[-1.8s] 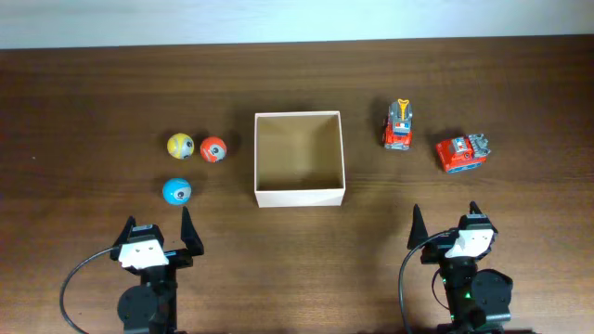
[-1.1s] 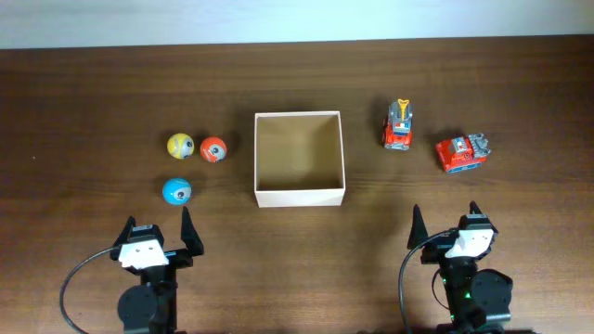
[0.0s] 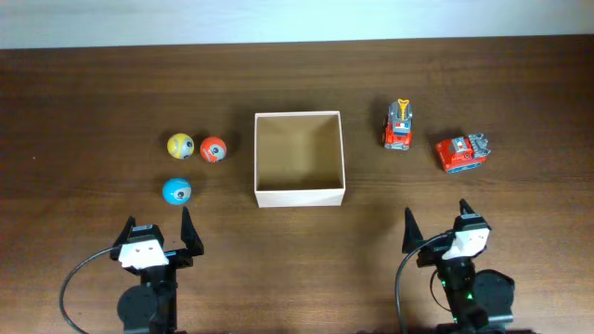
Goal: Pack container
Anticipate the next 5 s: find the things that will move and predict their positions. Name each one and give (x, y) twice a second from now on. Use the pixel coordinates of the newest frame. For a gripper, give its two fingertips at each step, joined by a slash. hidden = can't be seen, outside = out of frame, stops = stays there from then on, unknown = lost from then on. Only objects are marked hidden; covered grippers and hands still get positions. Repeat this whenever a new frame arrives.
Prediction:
red and grey toy truck with yellow crane: (398, 125) (398, 125) (398, 125) (398, 125) (398, 125) (398, 125) (398, 125) (398, 125) (398, 125) (399, 125) (404, 96)
robot's right gripper: (409, 208)/(457, 202) (425, 194)/(478, 187) (406, 147)/(455, 145) (393, 122)/(437, 121) (388, 123)/(429, 123) (379, 134)/(417, 134) (379, 129)/(416, 128) (384, 129)/(413, 128) (382, 134)/(410, 134) (386, 135)/(407, 134) (392, 106)/(415, 106)

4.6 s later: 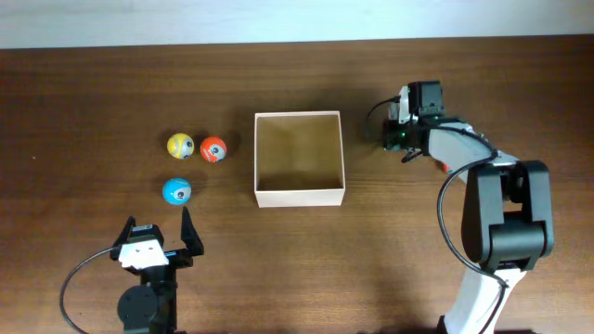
red and grey toy truck with yellow crane: (399, 124) (405, 89) (324, 96) (283, 118) (281, 135) hidden hidden hidden hidden (278, 148) (277, 148)
robot's right gripper: (387, 135)/(408, 135) (389, 103)/(411, 103) (312, 108)/(332, 102) (274, 144)/(295, 133) (275, 153)/(297, 147) (268, 155)/(290, 150) (266, 151)/(289, 149) (265, 149)/(287, 147) (262, 150)/(289, 148) (261, 150)/(290, 147) (266, 140)/(288, 136)

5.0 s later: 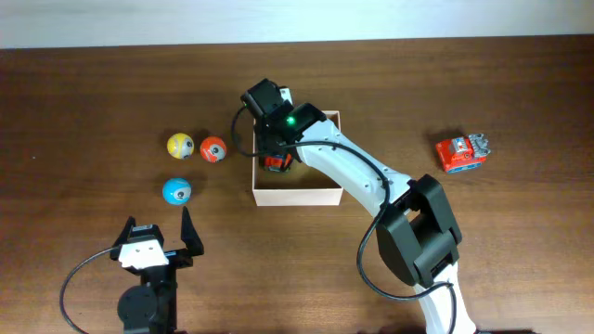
red and grey toy truck with yellow crane: (277, 148) (285, 147) (294, 147) (297, 147) (297, 147) (296, 147) (295, 148) (291, 150) (282, 153) (275, 156) (274, 157)
robot's right gripper: (266, 140)/(288, 136) (294, 136)/(298, 136) (296, 134)/(299, 133) (299, 125)/(307, 123) (319, 122)/(326, 119) (313, 134)/(320, 130) (312, 143)/(318, 139) (299, 141)/(306, 137) (286, 144)/(293, 141) (285, 148)/(292, 145) (299, 161)/(309, 157)

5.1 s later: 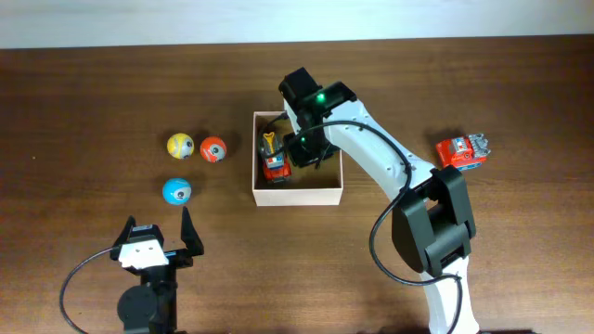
robot's right gripper: (298, 164)/(309, 160) (277, 176)/(285, 172) (277, 176)/(285, 172) (273, 175)/(280, 171) (270, 170)/(277, 166) (271, 171)/(278, 167) (275, 175)/(284, 170) (274, 141)/(301, 128) (373, 104)/(420, 98) (434, 93)/(481, 103) (455, 96)/(494, 122)

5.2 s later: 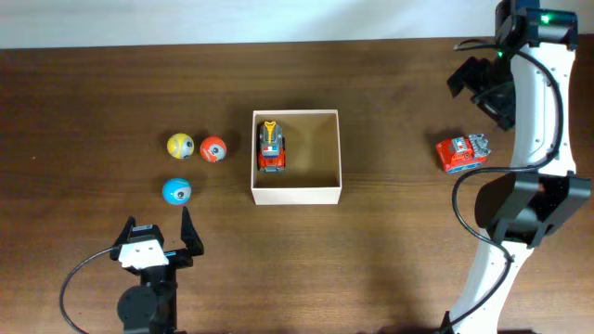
red toy fire truck with blue side: (462, 153) (462, 153) (462, 153) (462, 153) (461, 151) (449, 144) (438, 143) (437, 146) (440, 145) (438, 144) (427, 127)
robot's right gripper: (456, 96)/(491, 126) (452, 118)/(474, 152) (452, 135)/(472, 169) (448, 137)/(469, 170) (446, 137)/(470, 165) (427, 135)/(464, 147) (408, 143)/(443, 136) (422, 149)/(458, 140) (425, 152)/(449, 147) (424, 150)/(447, 147) (412, 138)/(432, 139)

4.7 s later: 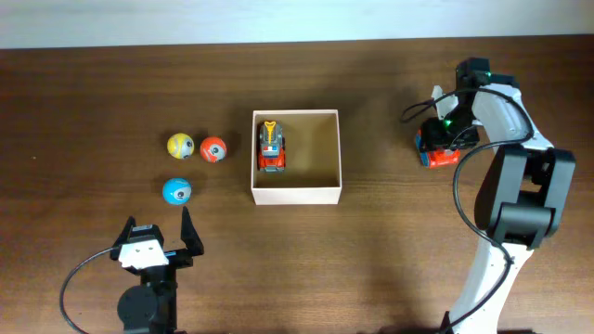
red toy fire truck with blue side: (437, 144) (420, 115) (359, 88) (279, 125) (294, 120) (302, 123) (303, 129) (302, 133) (300, 136) (298, 138) (297, 141)
robot's right gripper: (422, 149)/(445, 147) (403, 117)/(422, 119) (343, 93)/(353, 93) (269, 133)/(288, 125) (277, 122)/(303, 117) (287, 128)/(313, 125) (289, 133)/(314, 131) (287, 137)/(312, 135) (287, 140)/(312, 140) (277, 135)/(317, 136) (276, 135)/(316, 135)

